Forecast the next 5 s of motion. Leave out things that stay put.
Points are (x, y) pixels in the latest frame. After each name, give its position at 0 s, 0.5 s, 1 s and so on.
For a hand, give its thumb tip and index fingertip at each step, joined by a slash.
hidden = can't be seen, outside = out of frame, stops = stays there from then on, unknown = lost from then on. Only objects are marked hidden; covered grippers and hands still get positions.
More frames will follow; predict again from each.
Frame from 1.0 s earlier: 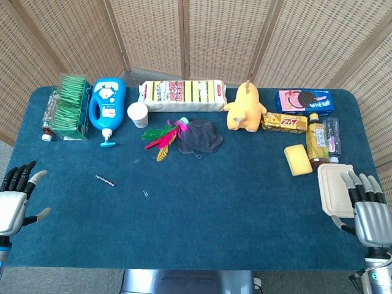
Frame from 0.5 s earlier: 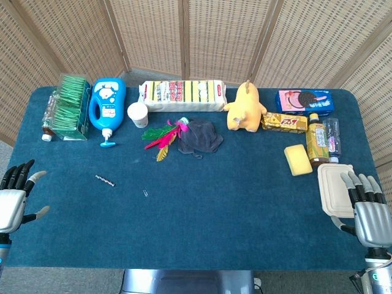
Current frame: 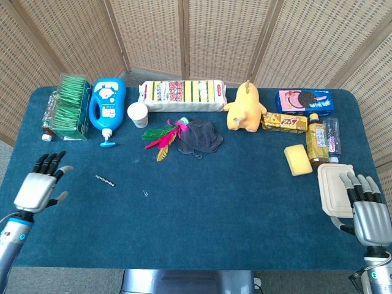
left robot hand: (67, 193)/(72, 168) (88, 187)/(94, 171) (94, 181)/(99, 167) (97, 179)/(102, 167) (97, 179)/(102, 168) (98, 180)/(103, 168) stops

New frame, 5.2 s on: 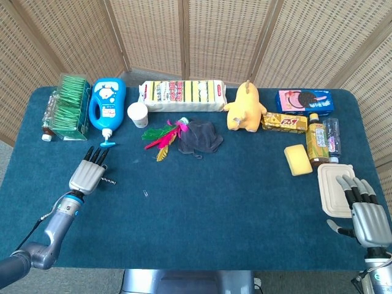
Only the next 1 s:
small silver metal rod: (106, 179) (105, 176) (108, 170)
left robot hand: (99, 178)/(105, 170) (98, 174)/(103, 165) (102, 168)/(108, 159)

